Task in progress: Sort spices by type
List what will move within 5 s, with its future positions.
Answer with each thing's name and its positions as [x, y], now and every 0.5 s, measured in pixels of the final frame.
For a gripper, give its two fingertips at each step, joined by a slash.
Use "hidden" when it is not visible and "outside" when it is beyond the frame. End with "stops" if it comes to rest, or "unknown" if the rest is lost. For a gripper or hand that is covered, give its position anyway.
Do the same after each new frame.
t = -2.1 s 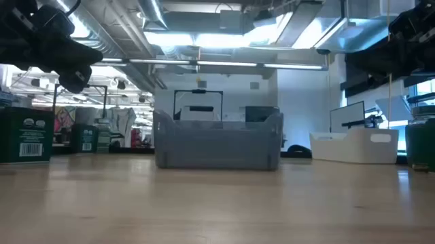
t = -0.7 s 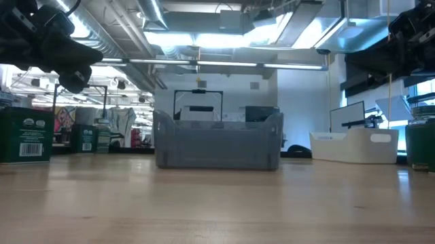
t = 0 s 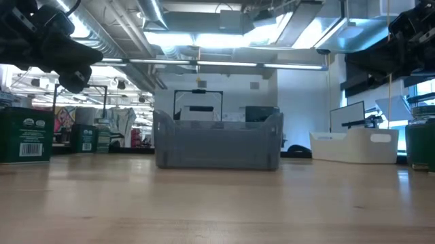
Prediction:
robot's left gripper: [100, 57]/[99, 56] [100, 57]/[99, 56] [100, 57]/[99, 56] [103, 57]/[102, 57] [108, 44]/[107, 43] [107, 16]/[107, 15] outside outside stops
robot's right gripper: [344, 65]/[344, 65] [344, 65]/[344, 65] [344, 65]/[344, 65] [343, 64]/[343, 64] [339, 59]/[339, 59] [341, 52]/[341, 52] [336, 30]/[336, 30] [368, 53]/[368, 53] [411, 78]/[411, 78] [419, 87]/[427, 88] outside

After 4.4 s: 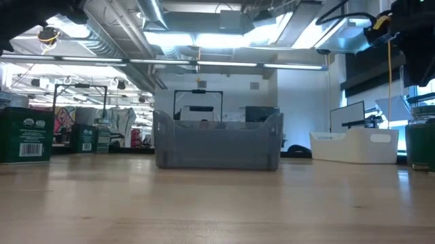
green-labelled spice jar: [426, 139] [425, 138] [424, 138] [423, 138] [424, 138] [424, 138] [416, 135] [395, 119] [352, 92] [332, 97] [328, 119]
robot's right gripper: [419, 86]/[426, 86] [434, 105]/outside outside [430, 107]/[434, 104] [425, 97]/[431, 96] [426, 116]/[431, 112] [426, 120]/[430, 118] [395, 96]/[400, 97] [349, 70]/[357, 70] [329, 80]/[337, 77] [329, 110]/[337, 107]

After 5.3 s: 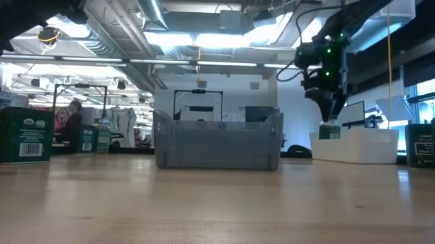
green-labelled spice jar: [330, 134] [325, 138] stops
robot's left gripper: outside outside outside outside [134, 19]/[130, 9] [141, 25]/[140, 18] [123, 28]/[123, 20] [104, 41]/[105, 31] [104, 56]/[106, 47] [81, 36]/[83, 30] [39, 60]/[39, 57]
robot's right gripper: [326, 122]/[334, 120] [320, 128]/[328, 126] [322, 119]/[333, 114] [305, 75]/[316, 77] [280, 58]/[286, 62] [272, 44]/[277, 47] [271, 43]/[276, 46] [263, 58]/[268, 60] [255, 70]/[260, 70] stops

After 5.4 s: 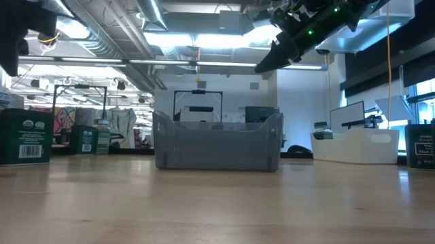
large tan spice bottle: [10, 126] [10, 126] [10, 126] hidden [298, 149] [321, 150] [322, 150] [321, 150] [320, 150] [318, 150] [315, 150]
robot's left gripper: [15, 79]/[14, 77] [11, 91]/[11, 91] [17, 96]/[17, 96] [48, 105]/[48, 105] [80, 94]/[80, 94] [134, 74]/[134, 74] [172, 41]/[172, 41] [174, 59]/[174, 59] stops
robot's right gripper: [255, 72]/[261, 72] [255, 71]/[260, 72] [255, 72]/[261, 72] [254, 76]/[260, 76] [254, 78]/[259, 77] [263, 88]/[269, 87] [283, 104]/[289, 100] [304, 129]/[316, 125] [309, 144]/[321, 139] [309, 153]/[321, 148] [309, 155]/[321, 150]

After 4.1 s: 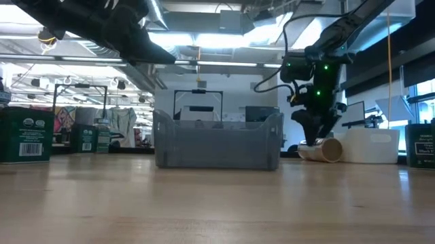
large tan spice bottle: [320, 150] [317, 150] [315, 150] [312, 150] [306, 150] [301, 150] [295, 150] [295, 150] [294, 150] [285, 136] [258, 102]
robot's left gripper: [174, 61]/[174, 61] [174, 61]/[174, 61] [174, 61]/[174, 61] [176, 66]/[176, 66] [176, 67]/[176, 67] [176, 67]/[176, 67] [176, 67]/[176, 67] [175, 68]/[175, 68] [175, 68]/[175, 68] [178, 69]/[177, 64] [182, 61]/[180, 55]
robot's right gripper: [309, 146]/[321, 141] [309, 154]/[321, 150] [309, 155]/[321, 150] [302, 154]/[313, 151] [290, 152]/[298, 151] [283, 151]/[289, 149] [280, 150]/[289, 148] [298, 156]/[305, 153] [299, 155]/[303, 152] [289, 140]/[293, 137] [264, 105]/[268, 104]

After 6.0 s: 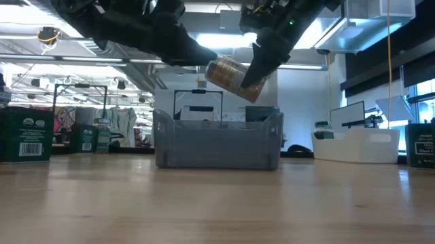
large tan spice bottle: [235, 79] [231, 75] [226, 71] [224, 68] [220, 50] [216, 26] [214, 26] [213, 27] stops
robot's left gripper: [214, 62]/[215, 58] [216, 61]/[216, 56] [220, 58]/[217, 52] [219, 58]/[216, 52] [211, 45]/[208, 34] [208, 18]/[204, 8] [208, 21]/[204, 10] [206, 21]/[203, 9] [206, 18]/[203, 6] [206, 16]/[202, 4] [207, 30]/[203, 18]
robot's right gripper: [242, 86]/[245, 86] [238, 80]/[239, 82] [235, 77]/[236, 79] [235, 76]/[236, 79] [267, 61]/[266, 66] [248, 62]/[254, 67] [235, 41]/[243, 52] [247, 55]/[254, 62] [238, 31]/[236, 45] [222, 19]/[219, 34] [221, 29]/[220, 41]

